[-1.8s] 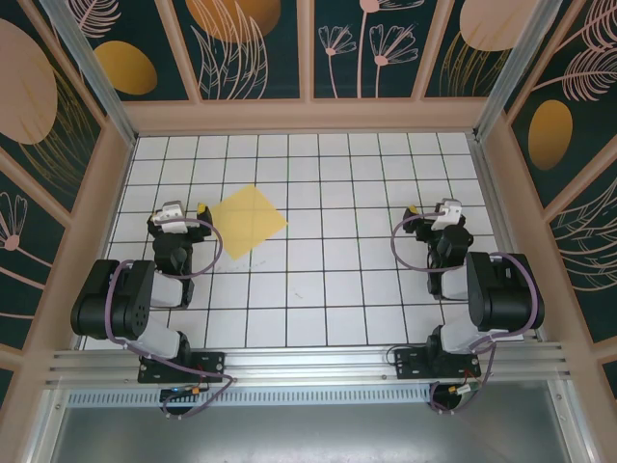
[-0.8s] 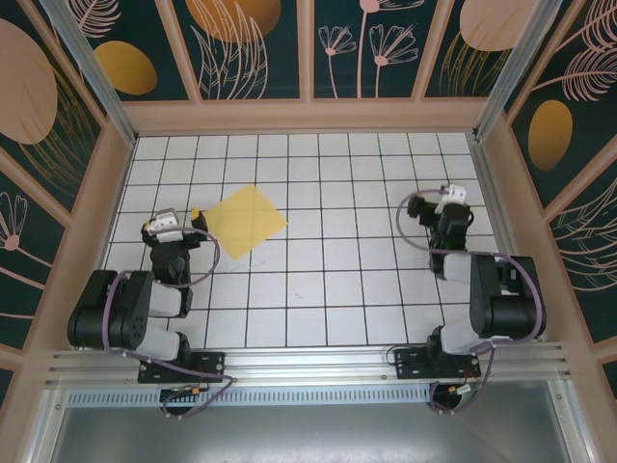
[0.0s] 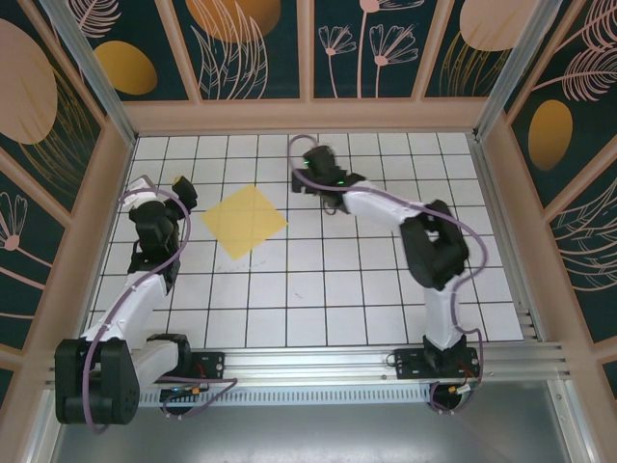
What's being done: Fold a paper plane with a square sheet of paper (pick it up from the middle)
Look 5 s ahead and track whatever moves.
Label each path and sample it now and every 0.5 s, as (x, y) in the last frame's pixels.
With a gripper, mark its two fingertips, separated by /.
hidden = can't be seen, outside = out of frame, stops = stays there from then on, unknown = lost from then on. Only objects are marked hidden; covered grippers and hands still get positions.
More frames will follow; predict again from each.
yellow paper sheet: (244, 221) (244, 221) (270, 226) (296, 232) (322, 237) (322, 237) (324, 235) (322, 234) stops
robot's left gripper: (147, 198)/(178, 180) (155, 206)/(185, 189) (158, 208)/(187, 191) (166, 209)/(194, 193) (170, 209)/(198, 193) (171, 211)/(199, 194) (178, 212)/(204, 196) (212, 222)/(226, 213) (268, 225)/(273, 222) (304, 225)/(304, 225) (306, 231)/(306, 231)
robot's right gripper: (302, 177)/(333, 177) (264, 205)/(292, 196) (286, 216)/(314, 206) (346, 229)/(376, 223) (306, 230)/(336, 223) (311, 236)/(339, 229) (317, 233)/(335, 228) (309, 215)/(313, 217) (319, 226)/(322, 227) (318, 230)/(321, 231) (320, 237)/(323, 238)

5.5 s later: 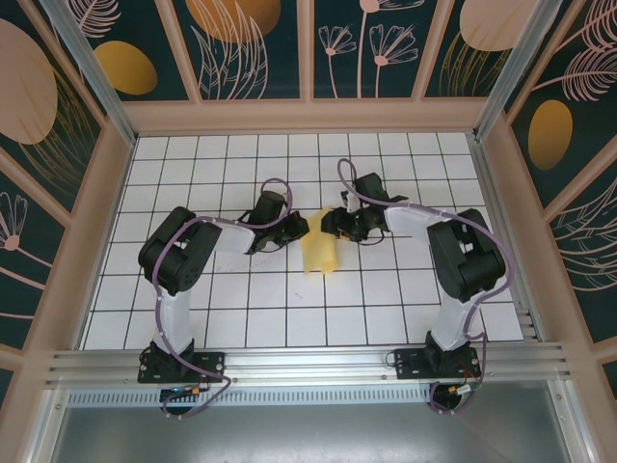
yellow paper sheet: (320, 240) (321, 242) (323, 241) (330, 244) stops
robot's left gripper: (308, 229)/(308, 229) (308, 229)/(308, 228) (310, 227)/(310, 227) (309, 217)/(313, 215) (305, 223)/(310, 220) stops
robot's right gripper: (323, 230)/(336, 235) (319, 232)/(339, 232) (324, 237)/(341, 237) (335, 238)/(351, 240) (345, 234)/(356, 237) (343, 236)/(355, 239) (339, 237)/(354, 239) stops

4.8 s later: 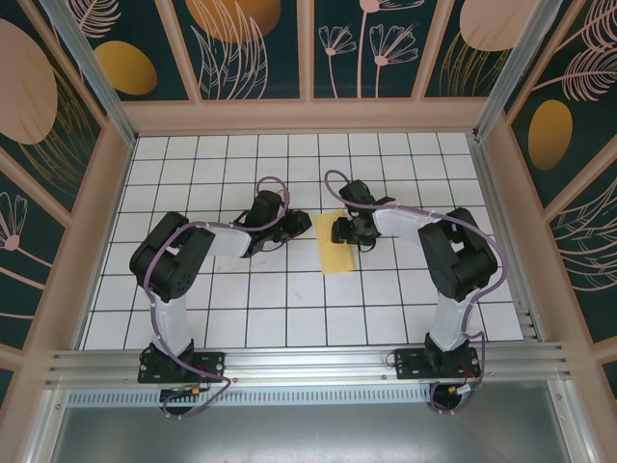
robot's left gripper: (305, 225)/(310, 222) (307, 225)/(311, 222) (317, 227)/(321, 225) (321, 230)/(323, 229) stops
robot's right gripper: (338, 240)/(354, 241) (338, 240)/(355, 241) (338, 240)/(355, 241) (338, 240)/(355, 241) (338, 239)/(355, 241) (336, 224)/(347, 227) (330, 231)/(334, 232) (336, 237)/(340, 238) (335, 243)/(339, 244) (340, 254)/(344, 256) (343, 263)/(346, 264)

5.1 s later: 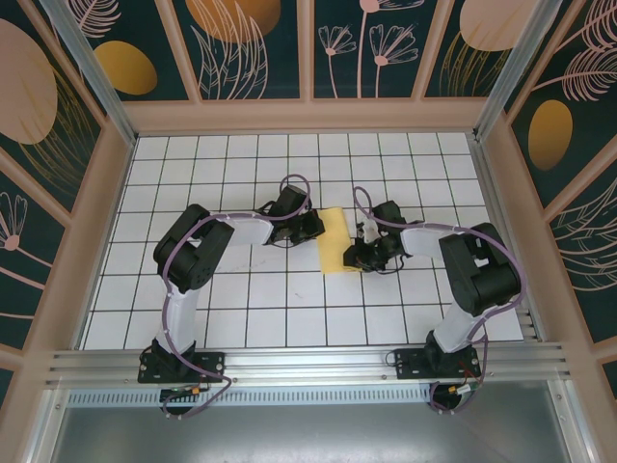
robot's left gripper: (320, 230)/(321, 230) (321, 230)/(321, 230) (321, 230)/(322, 229) (320, 228)/(322, 227) (309, 236)/(311, 235) (313, 250)/(314, 250) (313, 250)/(313, 250) (313, 250)/(313, 250) (313, 250)/(313, 250) (314, 248)/(315, 247) (326, 239)/(327, 239)
robot's right gripper: (344, 265)/(347, 266) (348, 255)/(352, 257) (342, 243)/(346, 244) (337, 257)/(340, 259) (331, 258)/(334, 260) (330, 257)/(333, 259) (333, 220)/(337, 222) (330, 223)/(333, 225) stops

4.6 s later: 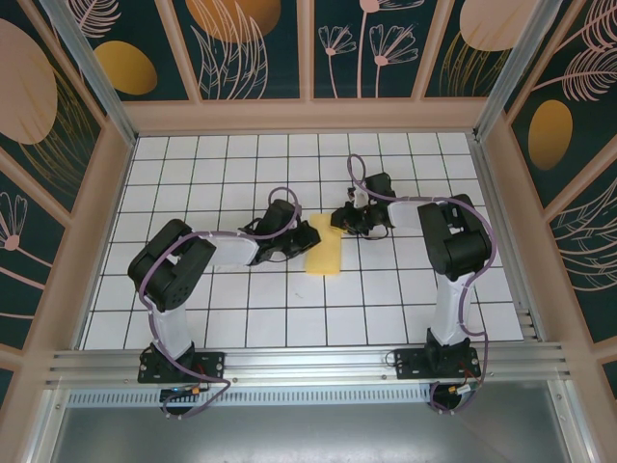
robot's left gripper: (318, 240)/(319, 240) (328, 245)/(330, 245) (326, 254)/(327, 253) (326, 253)/(327, 253) (328, 251)/(329, 251) (332, 261)/(333, 260) (328, 266)/(329, 266) stops
robot's right gripper: (330, 224)/(333, 226) (330, 224)/(333, 226) (331, 223)/(334, 224) (333, 235)/(333, 235) (333, 239)/(334, 239) (329, 242)/(329, 242) (330, 233)/(331, 234) (331, 222)/(332, 223) (333, 212)/(334, 212) (339, 215)/(340, 215) (331, 239)/(332, 240)

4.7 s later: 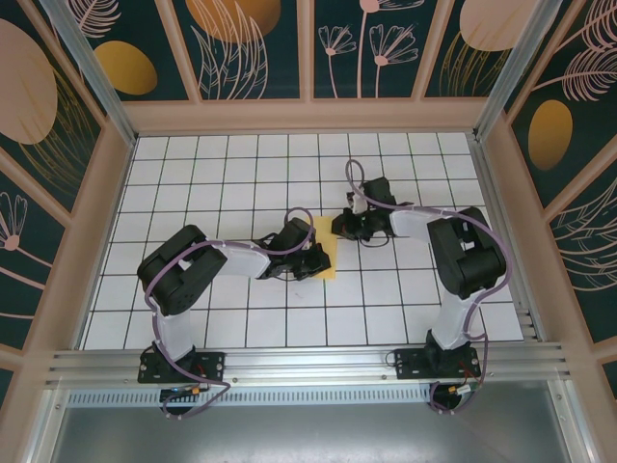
yellow paper sheet: (320, 247) (317, 242) (314, 236) stops
robot's left gripper: (328, 266)/(329, 266) (329, 261)/(329, 261) (314, 235)/(315, 234) (315, 218)/(316, 218) (314, 224)/(315, 223) (314, 223)/(315, 223) (317, 218)/(321, 216) (316, 226)/(318, 225) stops
robot's right gripper: (332, 230)/(332, 231) (330, 239)/(330, 239) (326, 230)/(326, 230) (325, 231)/(326, 231) (326, 235)/(327, 235) (326, 245)/(327, 245) (326, 247)/(327, 247) (324, 247)/(324, 248) (319, 254)/(320, 254) (323, 268)/(324, 268) (327, 233)/(328, 233)

